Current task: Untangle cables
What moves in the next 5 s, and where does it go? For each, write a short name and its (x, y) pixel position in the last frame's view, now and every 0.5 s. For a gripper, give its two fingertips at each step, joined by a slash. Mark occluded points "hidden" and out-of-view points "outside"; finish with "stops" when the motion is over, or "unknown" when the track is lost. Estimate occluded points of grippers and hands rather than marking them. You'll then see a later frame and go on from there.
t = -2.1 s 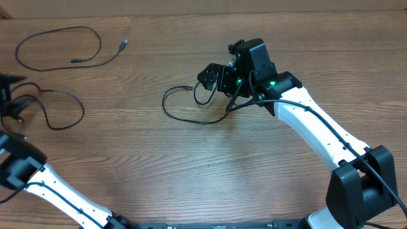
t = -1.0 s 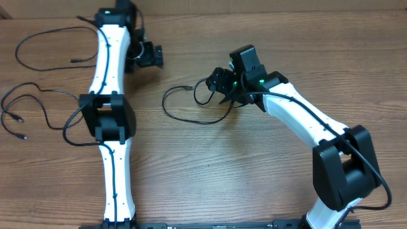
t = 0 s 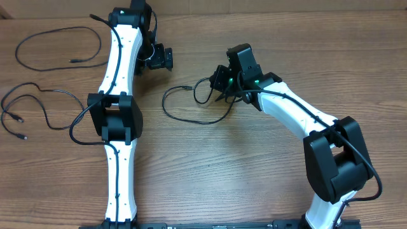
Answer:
black cable with silver plug: (198, 104) (189, 105) (205, 102) (206, 95) (207, 89) (209, 83) (207, 97) (205, 98) (201, 99) (198, 99) (198, 99)
robot's left gripper: (144, 74)/(171, 69) (146, 75)/(173, 71) (158, 57)/(177, 56) (167, 44)/(185, 54) (172, 43)/(186, 56) (179, 41)/(190, 55) (178, 38)/(189, 48) (157, 45)/(172, 31) (171, 55)/(183, 29) (167, 56)/(177, 34) (163, 52)/(172, 33)
robot's right gripper: (212, 80)/(213, 80) (200, 74)/(200, 74) (212, 52)/(212, 52) (205, 40)/(205, 40) (214, 25)/(214, 25) (206, 30)/(206, 30) (205, 34)/(205, 34) (206, 33)/(206, 33) (188, 39)/(188, 39) stops

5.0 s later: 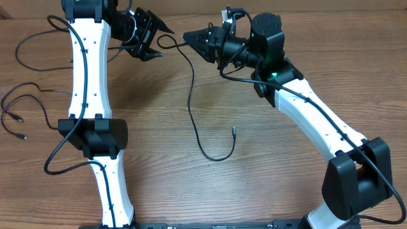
black cable with silver plug: (198, 99) (198, 99) (198, 99) (198, 100) (197, 101) (192, 99) (169, 86) (139, 73) (103, 111) (78, 130) (67, 153)
robot's left gripper: (163, 52)/(172, 33) (160, 50)/(167, 34) (164, 48)/(169, 34) (164, 47)/(168, 35) (165, 41)/(165, 41) (161, 42)/(161, 42) (139, 26)/(139, 25) (100, 15)/(100, 15) (53, 56)/(53, 56) (6, 89)/(6, 89) outside
robot's right gripper: (185, 38)/(185, 38) (185, 36)/(185, 36) (185, 36)/(185, 36) (185, 36)/(185, 36) (185, 36)/(185, 36) (197, 39)/(200, 48) (218, 44)/(230, 68) (237, 64)/(253, 89) (241, 66)/(258, 90) stops

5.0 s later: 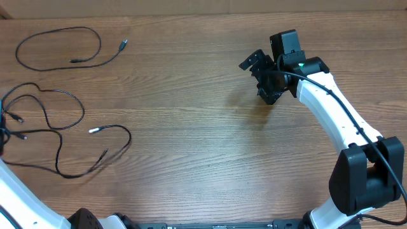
black cable with silver plug: (67, 153) (83, 158) (90, 167) (80, 168) (69, 169) stops
robot's left gripper: outside (22, 149)/(21, 149) (22, 176)/(22, 176) outside outside outside outside outside (0, 180)/(4, 173) outside/(0, 155) (7, 167)/(19, 144)

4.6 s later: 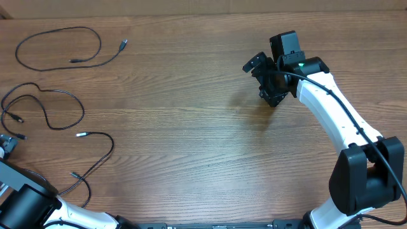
black cable with silver plug: (71, 172) (68, 172) (66, 173) (62, 173) (56, 174) (55, 174) stops
robot's left gripper: outside/(2, 150) (6, 166)/(18, 145) (1, 166)/(6, 159) outside outside outside/(9, 128) (65, 101)/(83, 82) (84, 127)/(103, 103) (84, 146)/(99, 120) (87, 147)/(95, 133) (80, 147)/(86, 135)

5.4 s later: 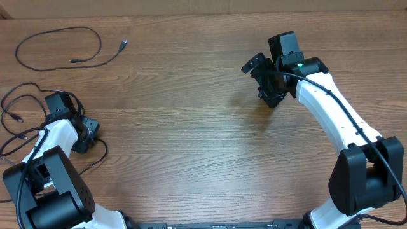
robot's left gripper: (85, 143)/(92, 131) (80, 148)/(85, 140) (67, 154)/(69, 150) (54, 159)/(62, 141) (24, 172)/(29, 144) outside/(9, 151) (13, 166)/(14, 164) (3, 158)/(3, 157) outside/(14, 152) outside (103, 72)/(120, 56)

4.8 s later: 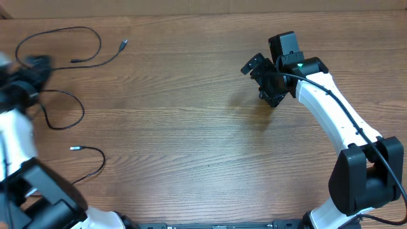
robot's left gripper: (45, 79)/(57, 57) (145, 85)/(169, 76) (124, 87)/(155, 80) (103, 109)/(140, 106) (104, 108)/(141, 103) (108, 105)/(143, 99) (116, 103)/(149, 95) (127, 108)/(156, 98) (135, 121)/(162, 111) (139, 131)/(164, 121) (139, 123)/(165, 114)
robot's right gripper: (244, 72)/(263, 95) (243, 77)/(265, 95) (253, 76)/(278, 93) (279, 82)/(311, 98) (275, 93)/(312, 104) (268, 96)/(306, 106) (263, 100)/(300, 109) (260, 96)/(298, 100) (282, 100)/(316, 98) (284, 128)/(316, 122) (285, 132)/(317, 125)

